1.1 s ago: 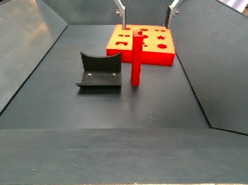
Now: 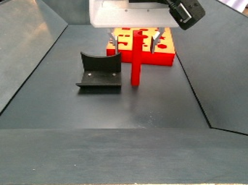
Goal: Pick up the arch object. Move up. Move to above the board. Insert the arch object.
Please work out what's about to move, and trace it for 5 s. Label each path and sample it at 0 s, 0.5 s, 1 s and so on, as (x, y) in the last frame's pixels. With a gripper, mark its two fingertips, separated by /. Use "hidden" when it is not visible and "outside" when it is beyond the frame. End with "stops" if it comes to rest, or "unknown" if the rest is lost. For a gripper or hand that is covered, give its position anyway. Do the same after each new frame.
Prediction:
red arch peg: (137, 58) (137, 58) (136, 58) (133, 54) (126, 36) (120, 19) (121, 4) (131, 2) hidden hidden (136, 2)
gripper: (119, 53)/(149, 52) (128, 53)/(142, 53) (129, 55)/(143, 54) (127, 48)/(141, 49) (124, 30)/(139, 31) (110, 2)/(126, 3) outside outside outside outside outside

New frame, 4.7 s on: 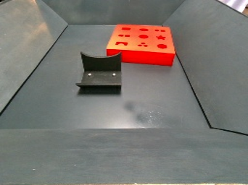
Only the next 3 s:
red arch peg: hidden (136, 2) (127, 4) (124, 12) (121, 19) (121, 20) (122, 26)
gripper: outside outside outside (118, 1)/(122, 3) (120, 11)/(120, 15) (121, 12)/(119, 15) (122, 17)/(121, 21)

